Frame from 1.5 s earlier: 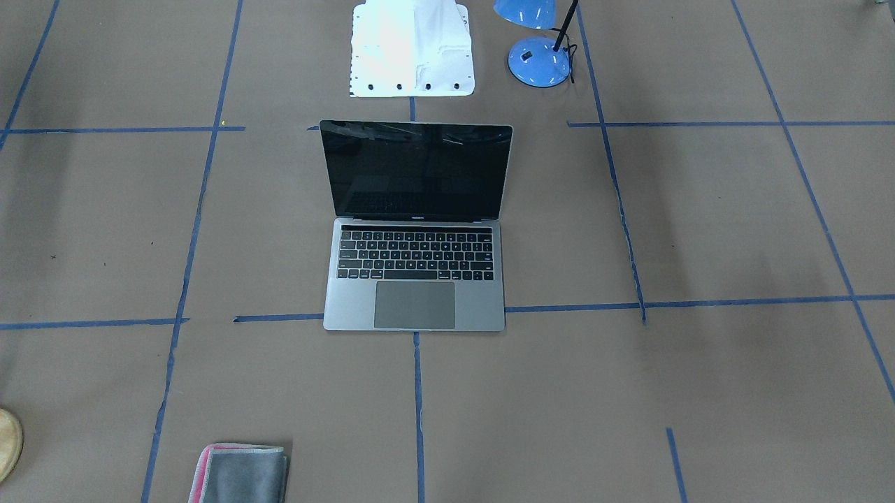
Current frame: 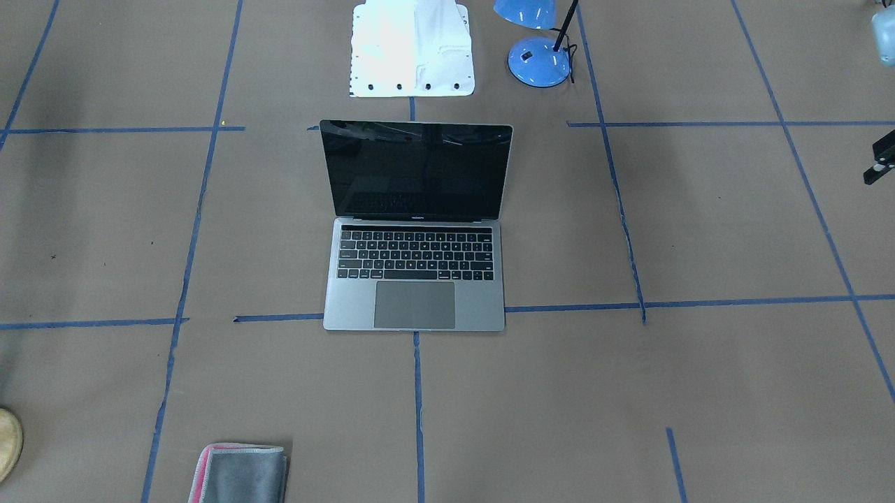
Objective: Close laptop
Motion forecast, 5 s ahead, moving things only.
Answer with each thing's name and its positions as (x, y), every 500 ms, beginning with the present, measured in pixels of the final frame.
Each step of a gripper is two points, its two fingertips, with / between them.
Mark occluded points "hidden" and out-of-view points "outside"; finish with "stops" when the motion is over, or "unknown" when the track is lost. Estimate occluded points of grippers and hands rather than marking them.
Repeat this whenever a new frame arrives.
silver laptop: (417, 226) (417, 226) (417, 226) (417, 226) (417, 226) (417, 226) (417, 226) (417, 232) (417, 239) (416, 247) (415, 259)
robot's left gripper: outside/(869, 182) (801, 192)/(751, 173) (669, 164)/(630, 141) (598, 147)/(565, 120) (523, 138)/(492, 113) (477, 121)/(473, 119) (473, 128)/(473, 128) (485, 146)/(485, 146) (496, 157)/(496, 157) (495, 167)/(495, 167) (498, 199)/(498, 199)
robot's right gripper: outside (62, 164)/(18, 183) (180, 134)/(143, 155) (270, 90)/(234, 114) (324, 78)/(297, 99) (337, 103)/(334, 106) (339, 110)/(339, 110) (347, 118)/(347, 118) (347, 135)/(347, 135) (349, 151)/(349, 151) (351, 177)/(351, 177)

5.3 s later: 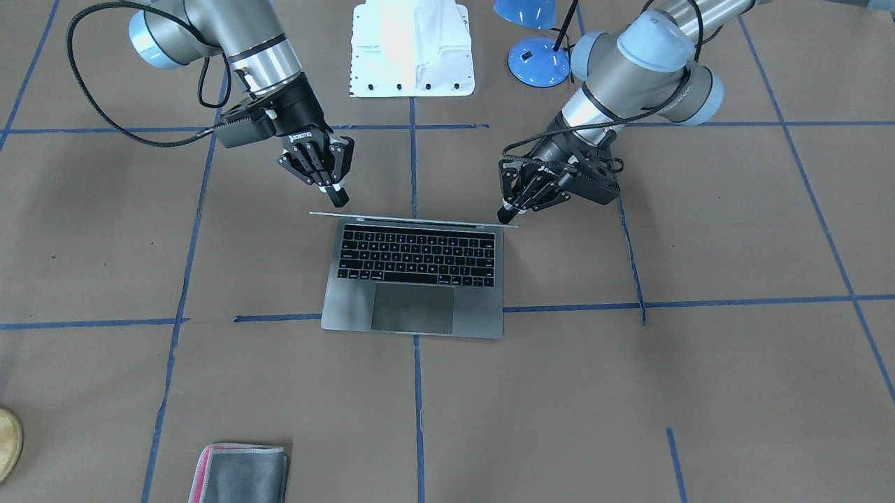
robot's left gripper: (498, 220)/(498, 220) (497, 253)/(497, 253) (496, 288)/(496, 288) (500, 285)/(496, 285) (560, 273)/(522, 268) (644, 242)/(592, 236) (802, 220)/(744, 211) outside/(884, 190) outside outside outside/(894, 150)
robot's right gripper: (345, 202)/(345, 202) (340, 241)/(340, 241) (337, 273)/(337, 273) (343, 271)/(332, 269) (328, 250)/(282, 244) (266, 238)/(211, 237) (124, 236)/(62, 244) outside outside stops

